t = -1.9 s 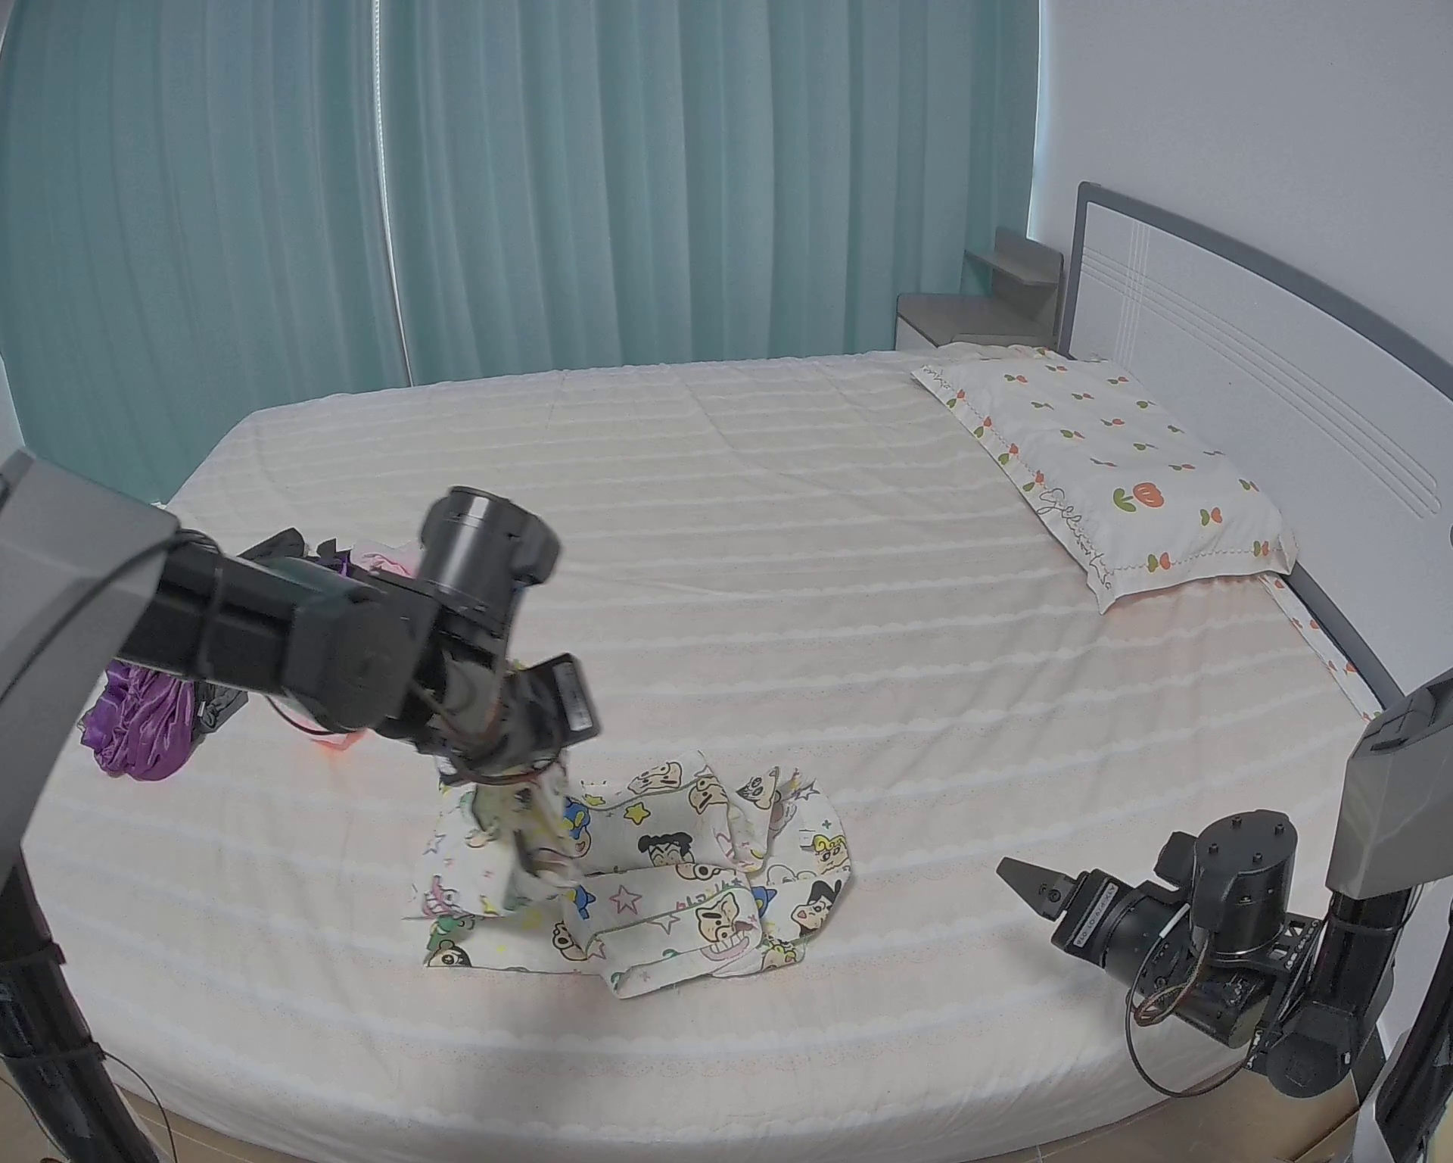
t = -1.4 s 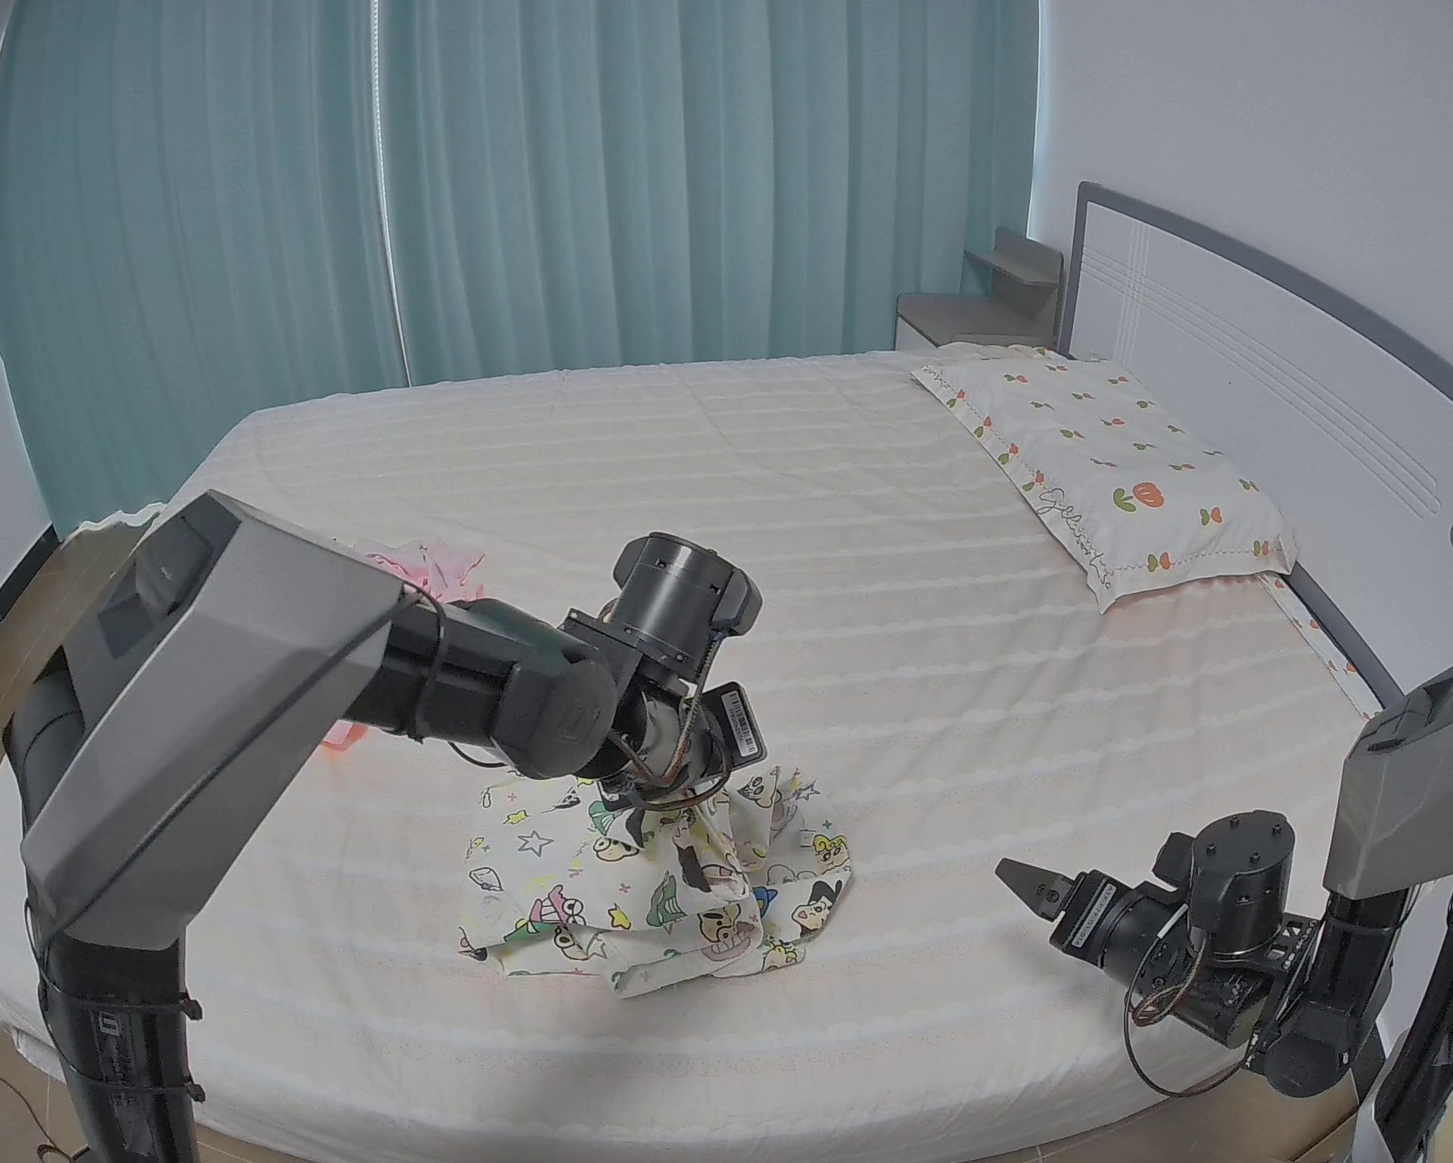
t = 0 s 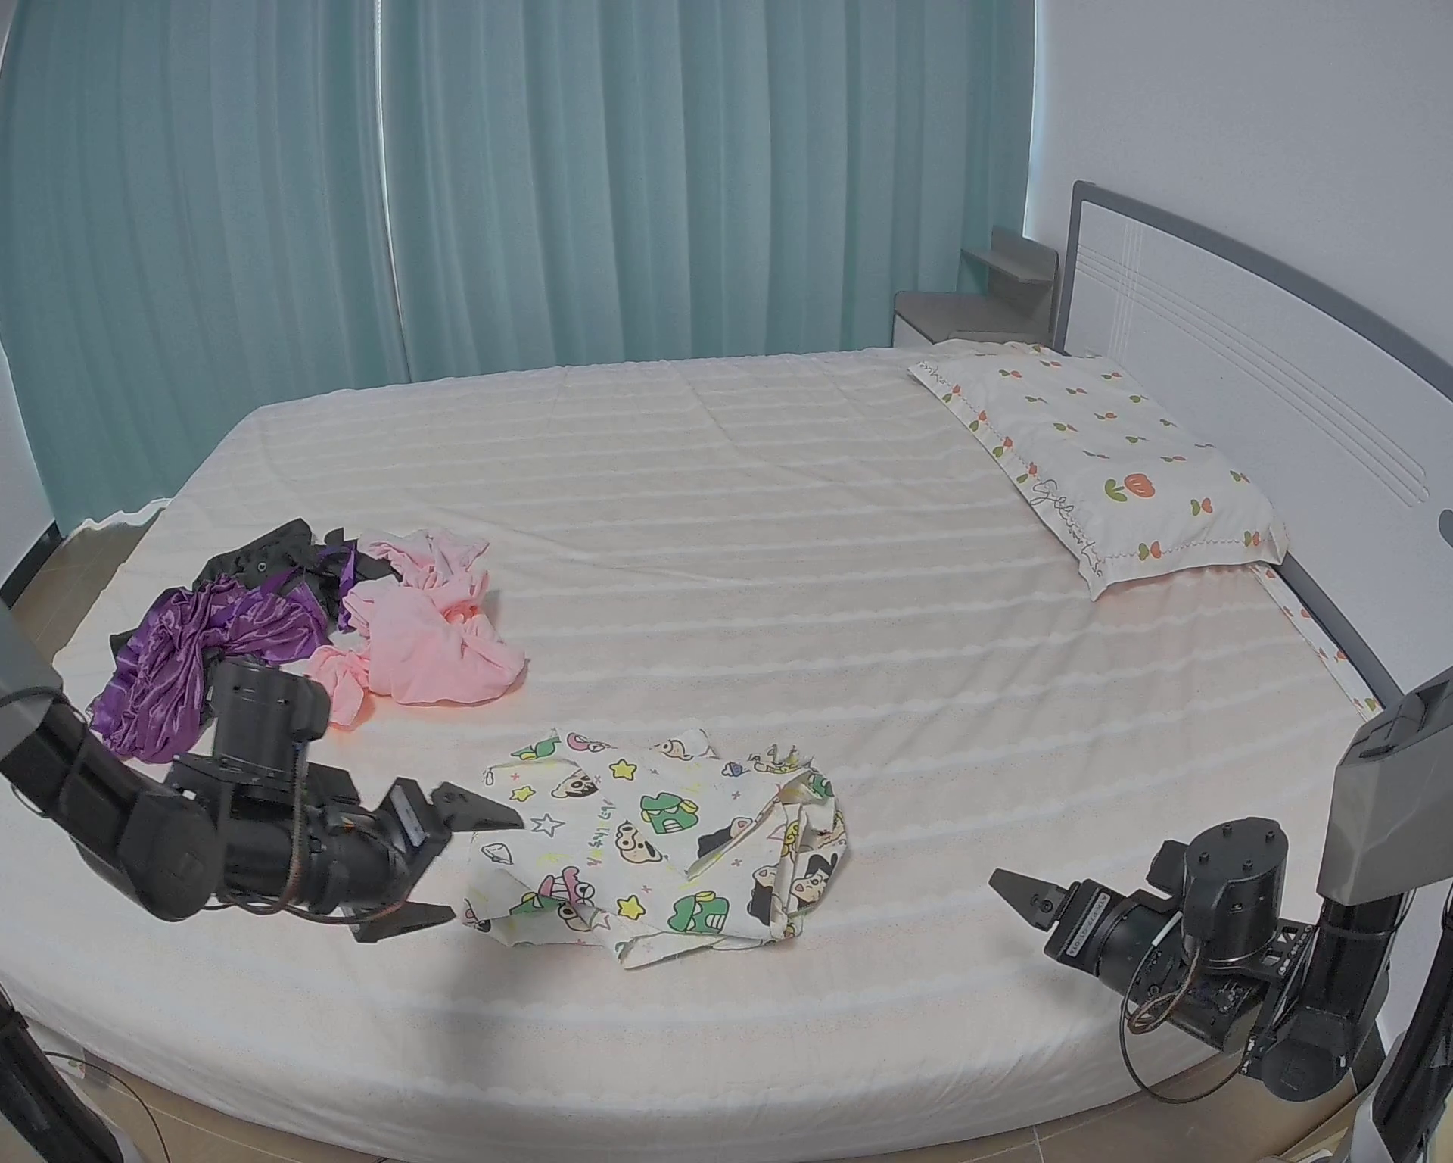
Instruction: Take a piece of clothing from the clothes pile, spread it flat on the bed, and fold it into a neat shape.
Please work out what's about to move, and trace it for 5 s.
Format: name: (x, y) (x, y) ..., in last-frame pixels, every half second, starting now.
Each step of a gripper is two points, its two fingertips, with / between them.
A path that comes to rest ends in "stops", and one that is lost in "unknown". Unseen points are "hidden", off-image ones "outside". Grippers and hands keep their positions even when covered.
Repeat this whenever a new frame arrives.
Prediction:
white cartoon-print garment: (656, 845) (661, 841) (748, 841) (791, 861) (812, 884) stops
robot's left gripper: (445, 909)/(507, 822) (393, 884)/(432, 789) (393, 884)/(428, 792) (393, 886)/(428, 793) (394, 882)/(428, 792) (396, 888)/(430, 799) stops
robot's right gripper: (1000, 874)/(1077, 911) (991, 884)/(1070, 918) (971, 832)/(1048, 871) (866, 804)/(948, 839) (823, 862)/(909, 890) (814, 897)/(905, 914) (825, 811)/(911, 841) (884, 701)/(957, 745) (935, 685)/(1003, 734) (837, 728)/(921, 774) (786, 841)/(877, 872)

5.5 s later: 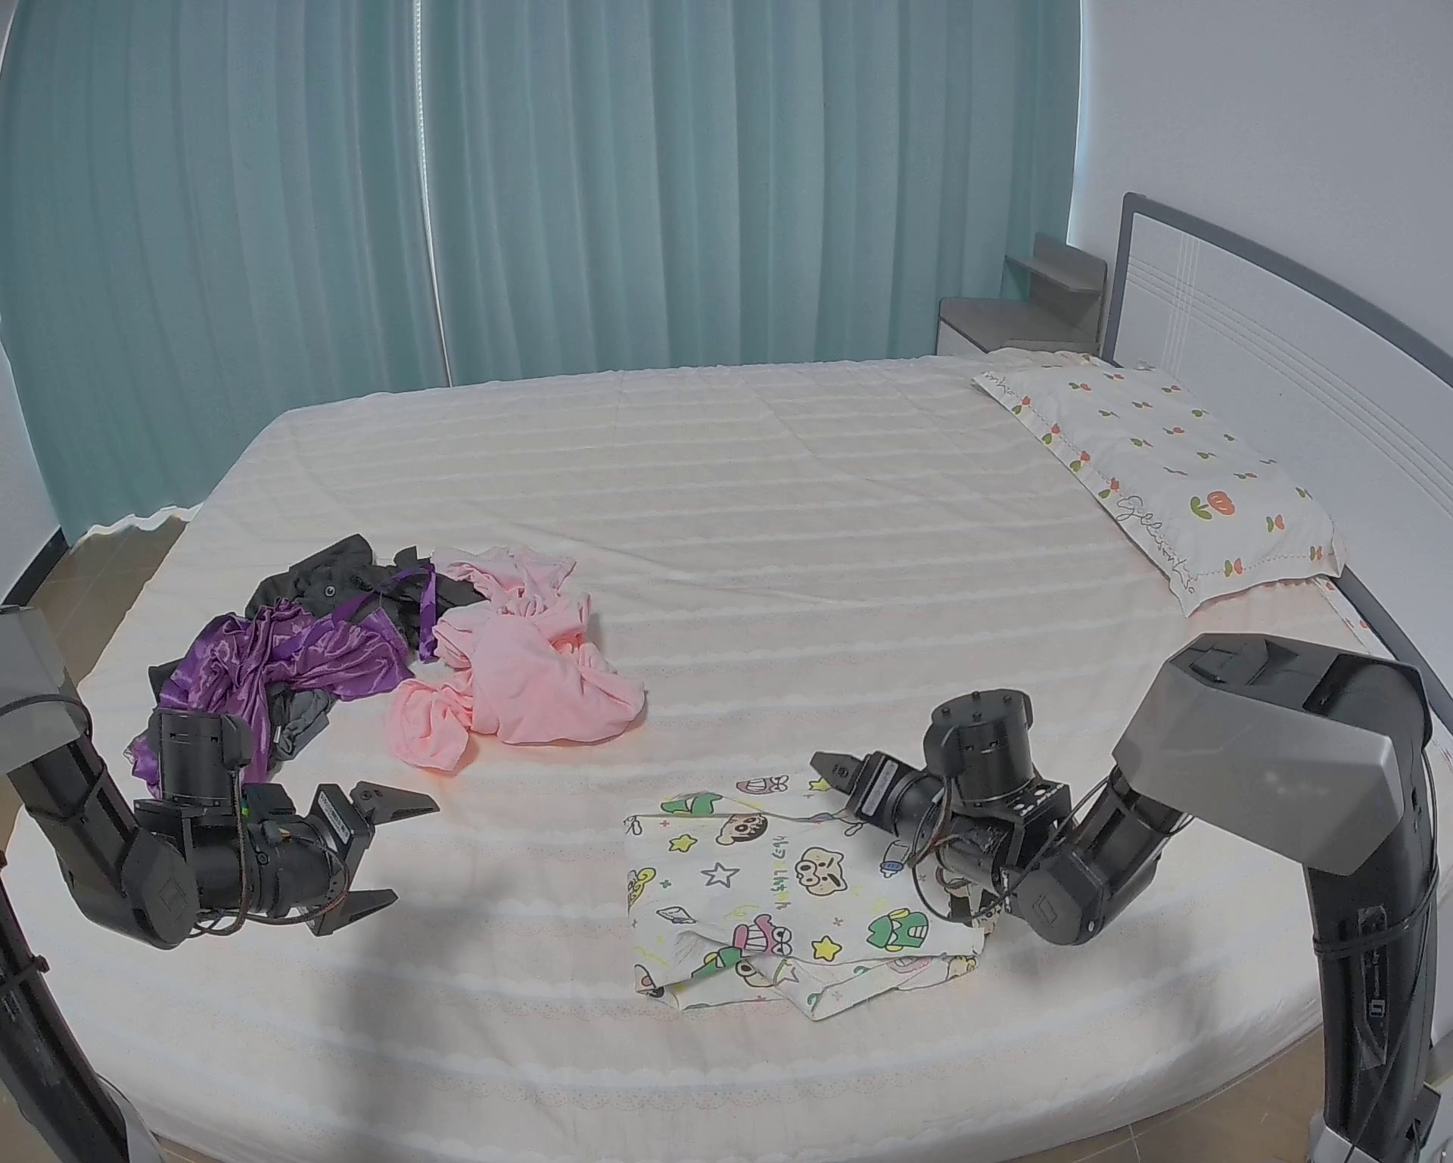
robot's right gripper: (828, 745)/(910, 788) (878, 676)/(949, 727) (930, 775)/(1006, 820) (926, 862)/(1000, 895) (900, 907)/(977, 931) (934, 932)/(938, 932) (975, 945)/(979, 946) (999, 965)/(1003, 965) (1008, 985)/(1012, 985) (974, 974)/(1053, 968) (985, 856)/(1063, 861)

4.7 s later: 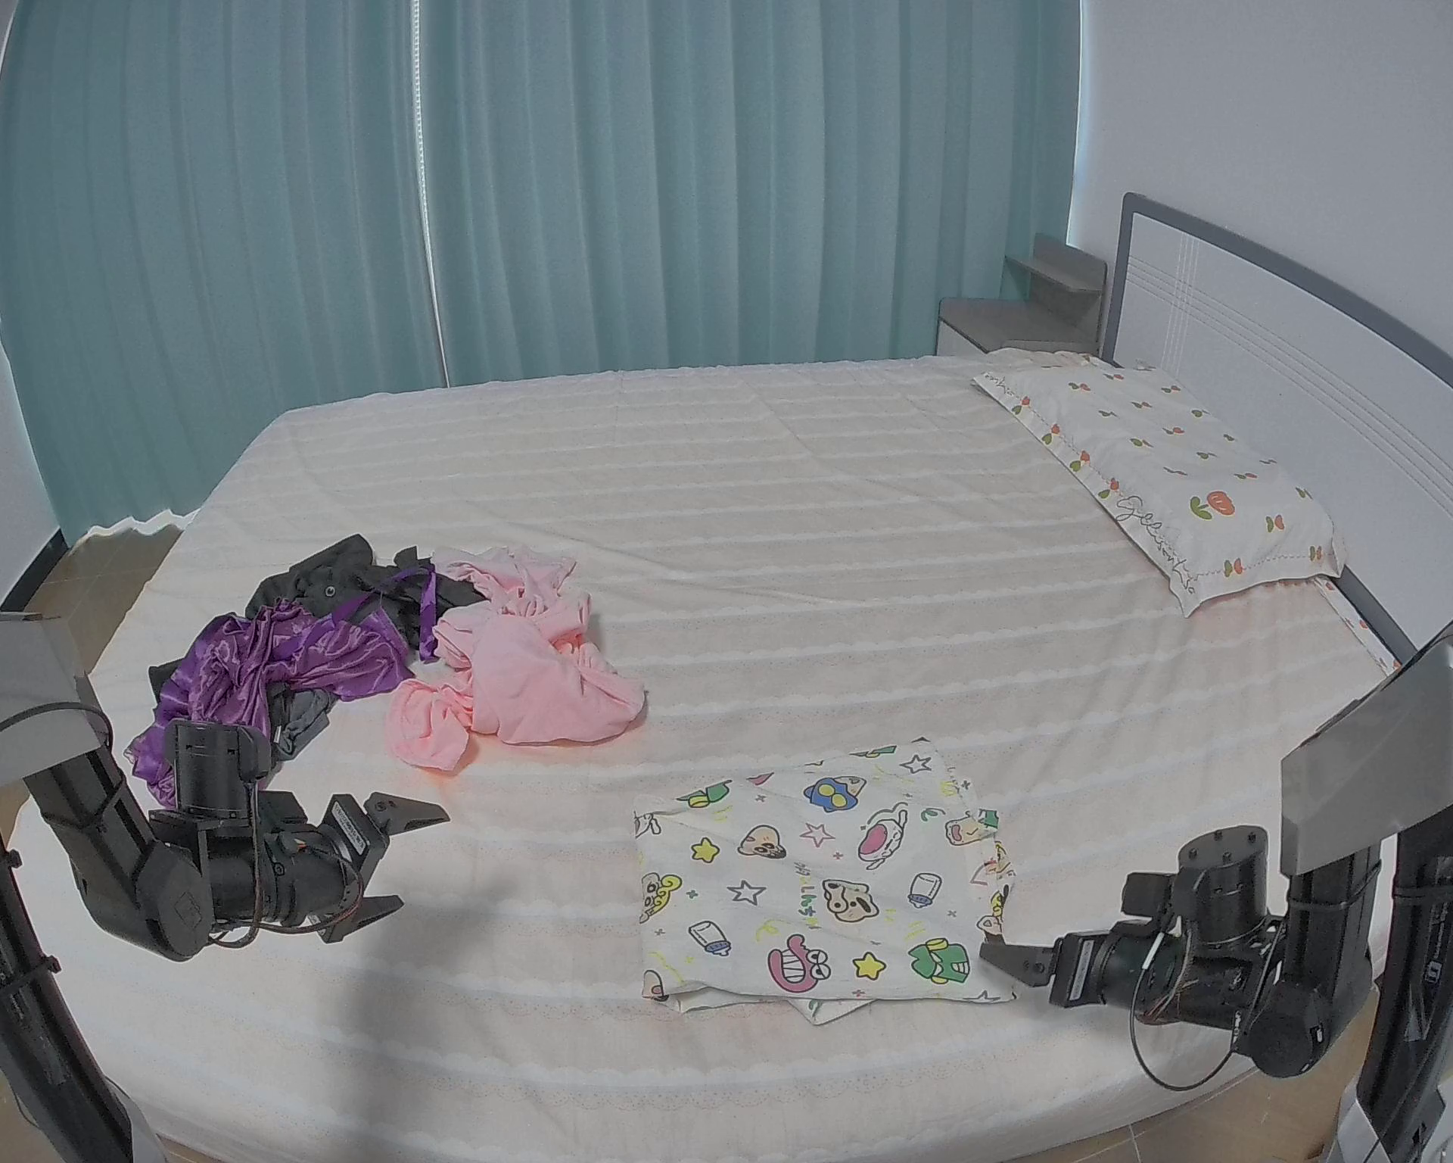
robot's right gripper: (993, 933)/(1073, 931) (954, 800)/(1032, 811) (895, 767)/(973, 785) (907, 785)/(930, 789) (945, 769)/(949, 770) (949, 753)/(972, 761) (932, 710)/(1006, 741) (898, 734)/(974, 761) (948, 750)/(952, 751) (987, 732)/(991, 733) (957, 725)/(1011, 750)

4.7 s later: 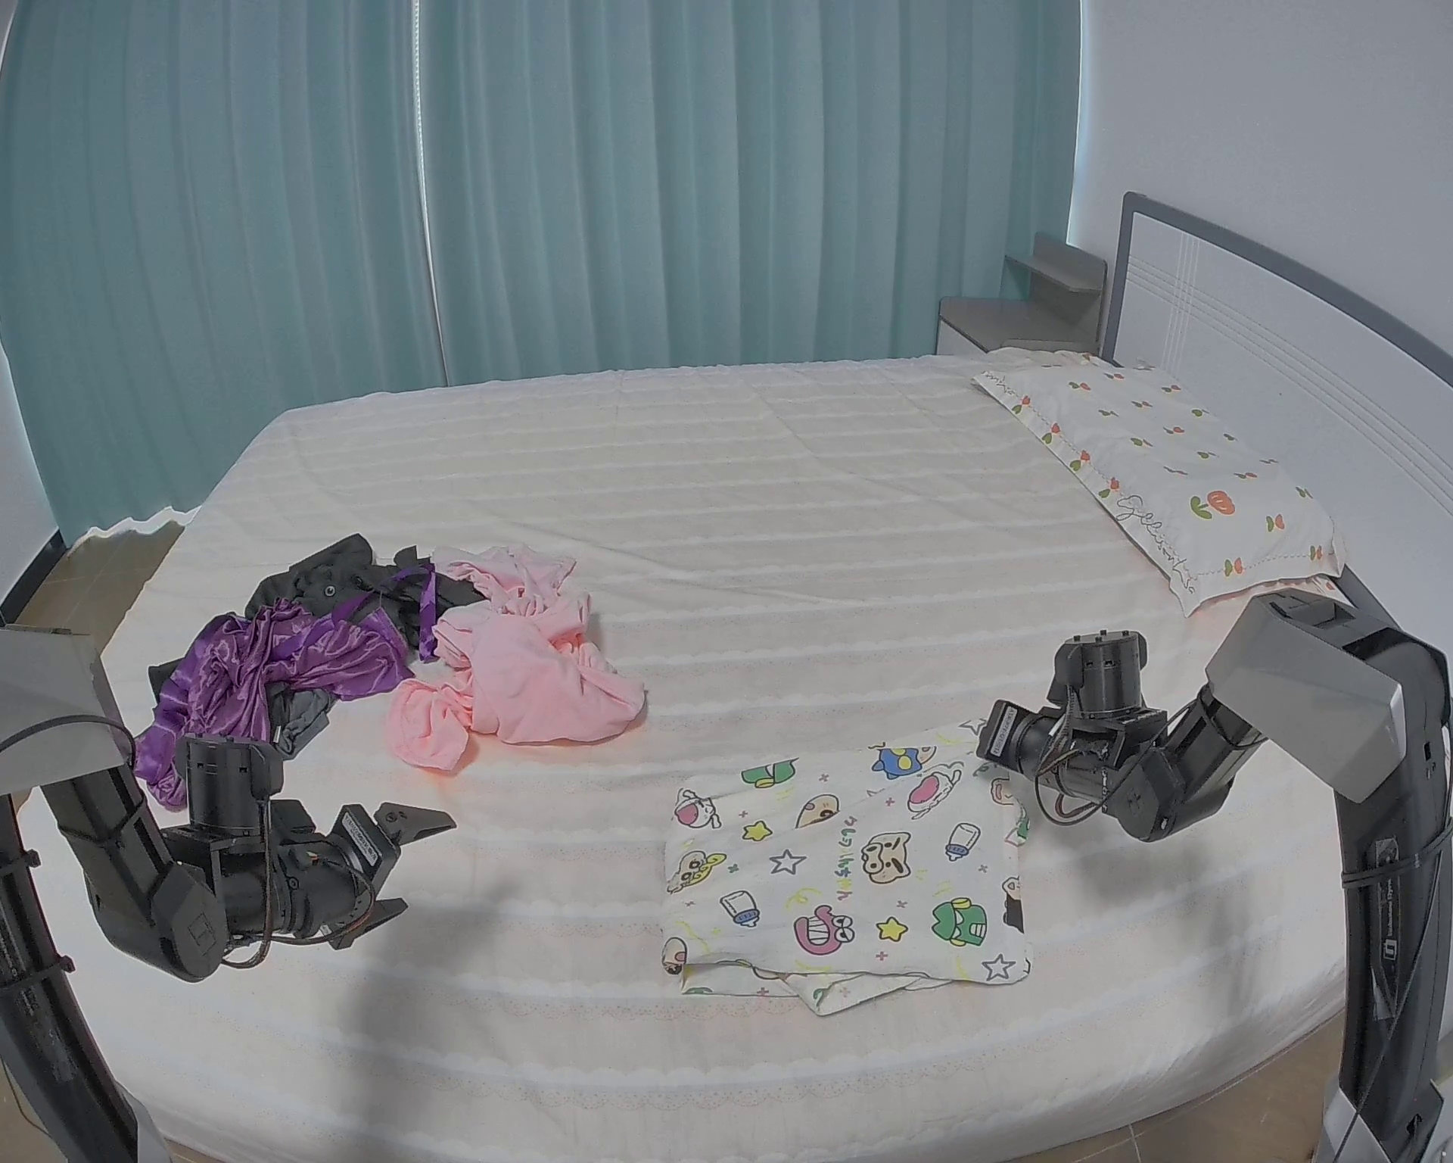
white cartoon-print garment: (849, 870) (847, 872) (847, 872) (847, 872) (845, 875) (842, 875) (835, 875) (822, 880) (805, 887) (798, 893) (796, 898)
robot's left gripper: (404, 903)/(449, 825) (404, 906)/(449, 829) (515, 858)/(584, 796) (647, 858)/(742, 830) (709, 880)/(770, 868) (723, 869)/(734, 866) (707, 853)/(718, 850) (687, 866)/(698, 863) (660, 883)/(671, 880) (649, 895)/(661, 892) (610, 908)/(697, 876)
robot's right gripper: (987, 732)/(990, 734) (957, 723)/(1030, 759) (971, 781)/(1044, 815) (928, 834)/(1005, 860) (918, 852)/(951, 861) (932, 856)/(938, 857) (932, 854)/(938, 856) (925, 846)/(930, 848) (916, 849)/(921, 851) (912, 850)/(917, 852) (885, 852)/(961, 873)

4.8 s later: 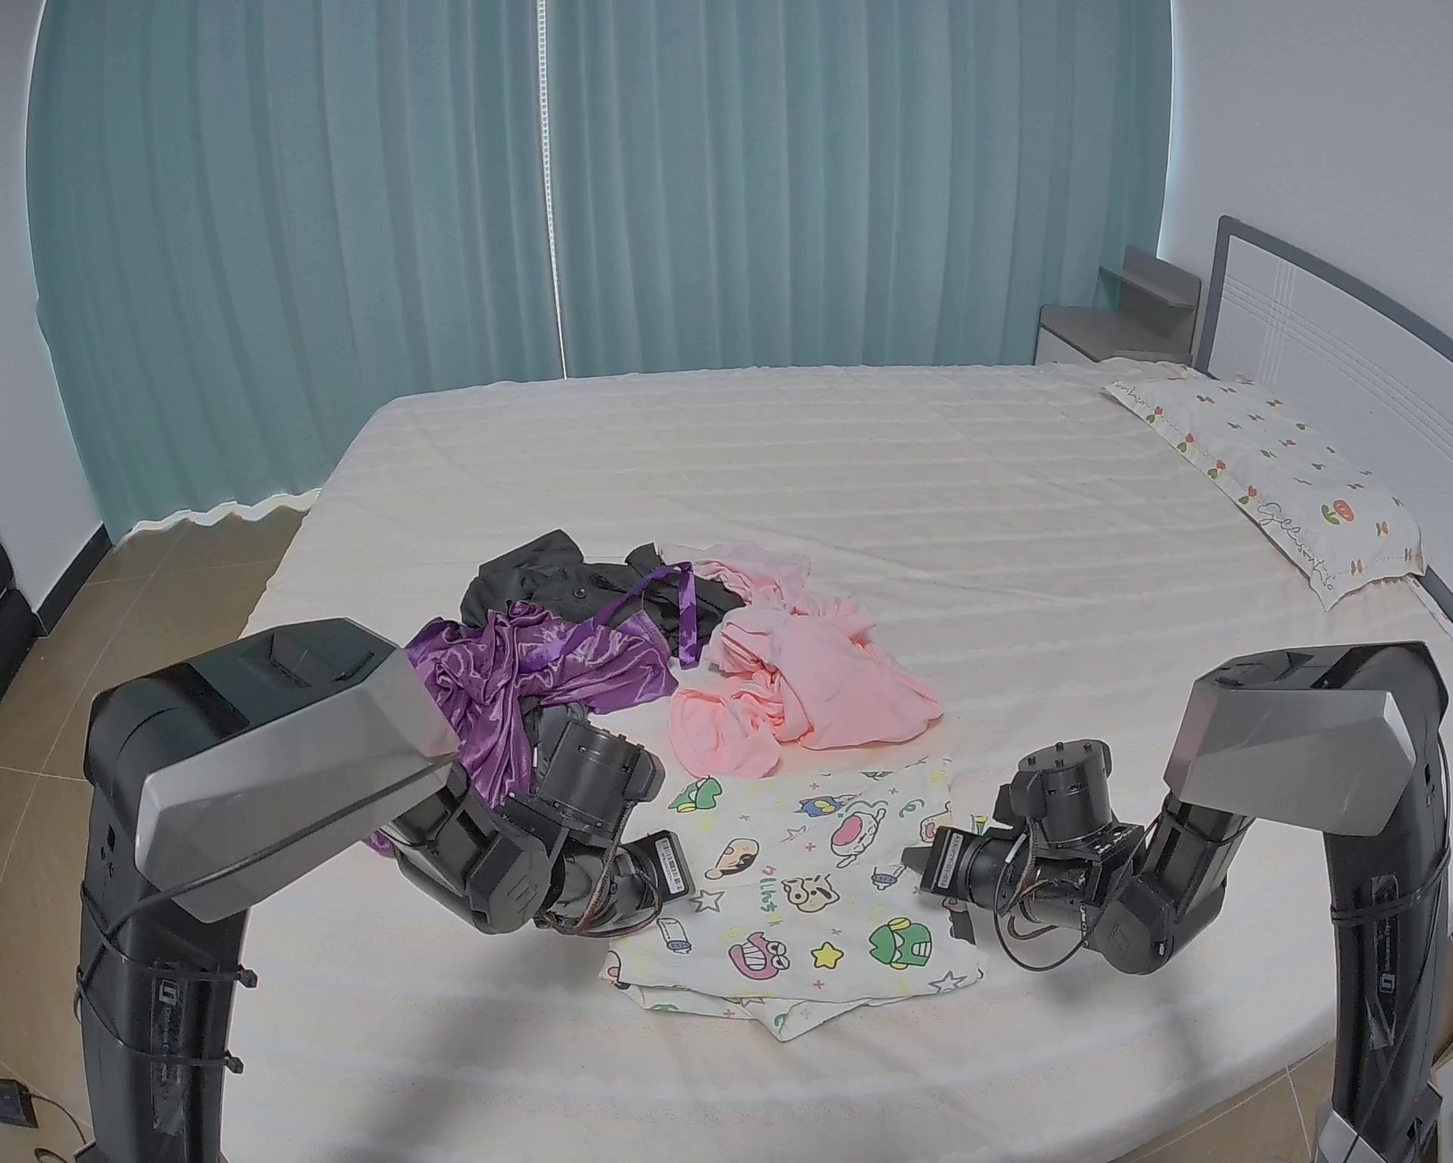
robot's left gripper: (643, 890)/(668, 881) (586, 923)/(680, 879) (562, 914)/(637, 858) (553, 941)/(627, 885) (552, 943)/(627, 887) (553, 943)/(627, 888) (553, 944)/(628, 889) (553, 944)/(628, 889) (554, 945)/(629, 890) (555, 945)/(630, 891) (523, 917)/(597, 859)
robot's right gripper: (905, 851)/(933, 858) (900, 864)/(981, 884) (896, 929)/(982, 938) (945, 971)/(949, 971) (973, 978)/(979, 978) (939, 943)/(1029, 935) (912, 816)/(994, 836) (900, 809)/(962, 830) (944, 789)/(948, 791) (945, 780)/(961, 789) (982, 705)/(1055, 754)

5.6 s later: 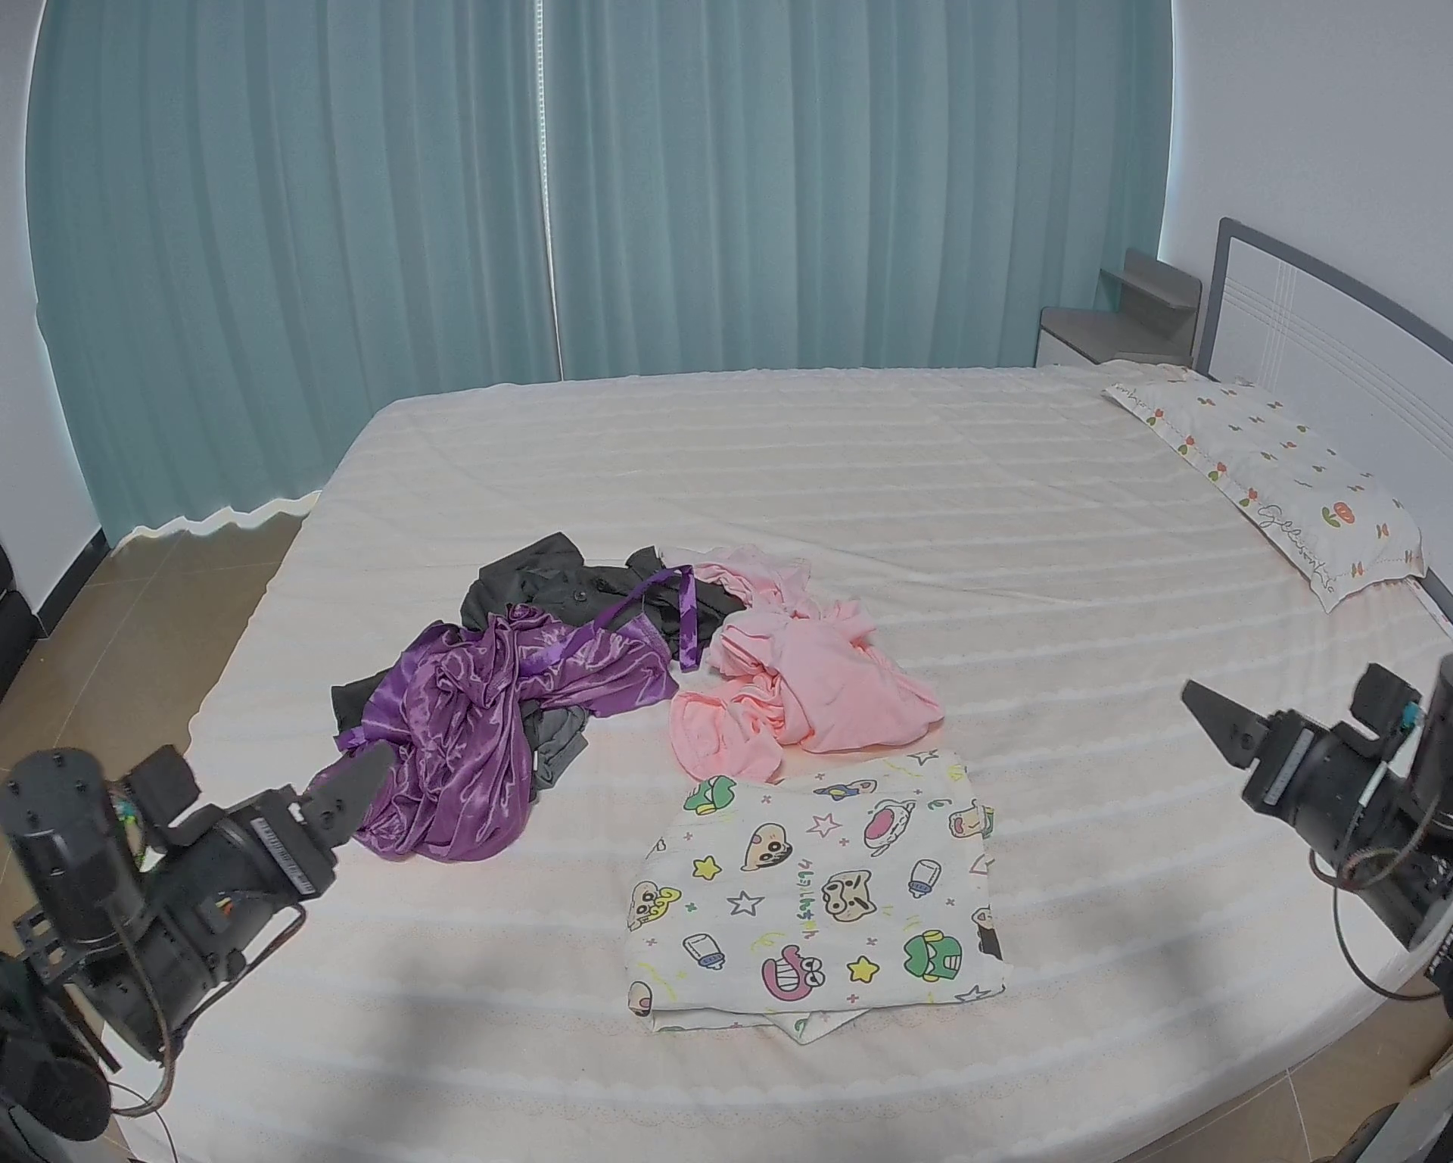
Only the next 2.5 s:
robot's left gripper: (261, 791)/(353, 756) (92, 867)/(188, 879) outside/(51, 928) outside/(8, 921) outside/(16, 903) (34, 949)/(133, 991)
robot's right gripper: (1214, 698)/(1290, 730) (1358, 774)/(1429, 784) (1419, 901)/outside (1428, 923)/outside (1422, 928)/outside (1402, 945)/outside

